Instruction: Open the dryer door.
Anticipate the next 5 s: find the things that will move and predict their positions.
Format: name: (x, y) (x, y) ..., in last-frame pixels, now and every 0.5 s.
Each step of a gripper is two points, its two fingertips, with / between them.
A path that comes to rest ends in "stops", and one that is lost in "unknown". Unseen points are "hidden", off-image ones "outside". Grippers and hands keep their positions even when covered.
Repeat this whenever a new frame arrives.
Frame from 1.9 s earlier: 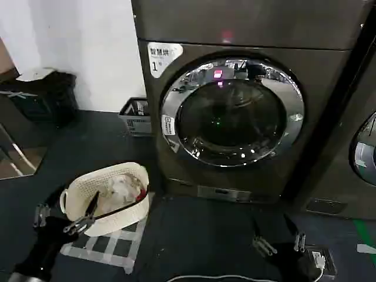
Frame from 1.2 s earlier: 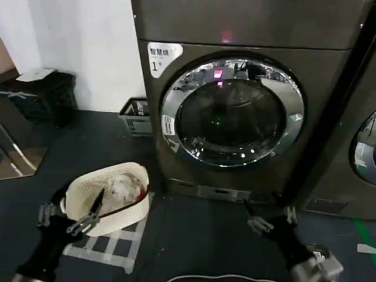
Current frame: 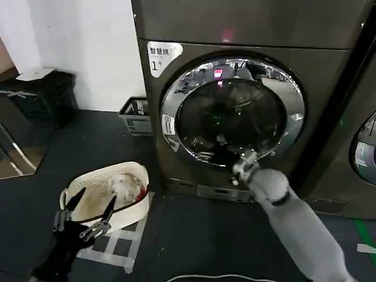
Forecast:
round chrome-rimmed dryer door: (233, 112) (233, 112) (233, 112) (233, 112) (233, 114) (232, 119) (231, 127) (237, 139) (244, 149) (249, 155) (250, 156)
robot's left gripper: (88, 186)/(117, 194) (83, 187)/(112, 194) (81, 185)/(110, 193) (74, 183)/(104, 191) (70, 181)/(100, 188) (65, 176)/(96, 183) (48, 166)/(80, 173) (50, 145)/(77, 152) (72, 126)/(92, 136) (119, 134)/(134, 145) (162, 141)/(175, 153)
robot's right gripper: (182, 140)/(197, 128) (165, 133)/(180, 120) (163, 131)/(178, 118) (163, 133)/(177, 121) (164, 136)/(176, 123) (163, 153)/(173, 137) (172, 178)/(177, 157) (194, 213)/(191, 188) (213, 239)/(206, 209) (229, 243)/(222, 211) (254, 221)/(252, 191)

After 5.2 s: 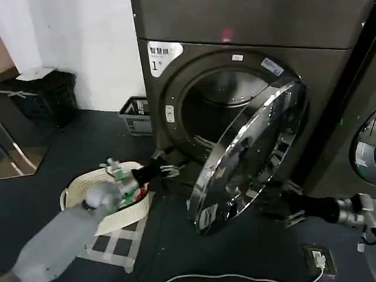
round chrome-rimmed dryer door: (250, 156) (250, 156) (268, 168) (303, 174) (337, 179) (350, 179) (354, 178) stops
robot's left gripper: (176, 144)/(188, 156) (208, 156)/(219, 171) (234, 171)/(243, 190) (267, 182)/(278, 205) (308, 186)/(322, 212) (344, 189)/(361, 218) (330, 173)/(346, 198) (348, 172)/(367, 202) (293, 180)/(310, 209) (210, 171)/(222, 192) (145, 167)/(152, 188)
robot's right gripper: (269, 210)/(270, 183) (323, 182)/(336, 161) outside outside outside outside stops

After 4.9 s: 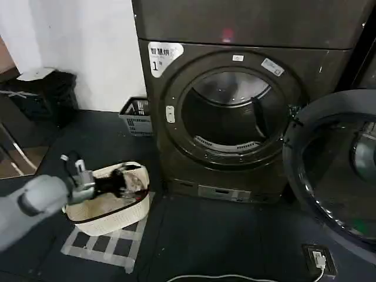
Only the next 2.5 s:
robot's left gripper: (156, 167)/(163, 188) (118, 169)/(121, 190) (109, 168)/(109, 189) (95, 167)/(94, 188) (86, 173)/(84, 194) (86, 172)/(84, 193)

